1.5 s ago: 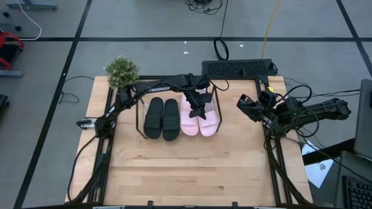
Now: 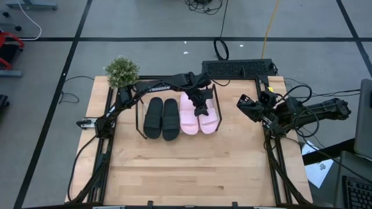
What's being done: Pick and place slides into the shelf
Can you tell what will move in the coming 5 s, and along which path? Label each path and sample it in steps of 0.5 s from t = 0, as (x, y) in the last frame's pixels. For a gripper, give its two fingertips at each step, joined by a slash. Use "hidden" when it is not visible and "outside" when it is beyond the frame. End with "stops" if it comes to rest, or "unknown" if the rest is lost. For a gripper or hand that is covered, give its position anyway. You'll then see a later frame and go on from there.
robot's left gripper: (208, 112)/(208, 116) (208, 107)/(209, 112) (200, 101)/(201, 107) (180, 94)/(182, 103) (141, 108)/(141, 119) (134, 135)/(136, 145) (161, 142)/(160, 151) (137, 134)/(133, 142) (134, 140)/(130, 148) (138, 136)/(136, 145) (140, 138)/(138, 146)
robot's right gripper: (240, 107)/(238, 106) (240, 108)/(238, 106) (240, 111)/(238, 109) (241, 113)/(239, 111) (254, 118)/(253, 117) (261, 119)/(259, 117) (261, 119)/(259, 117) (260, 121)/(258, 119) (247, 132)/(246, 130) (244, 132)/(243, 130) (240, 129)/(239, 128)

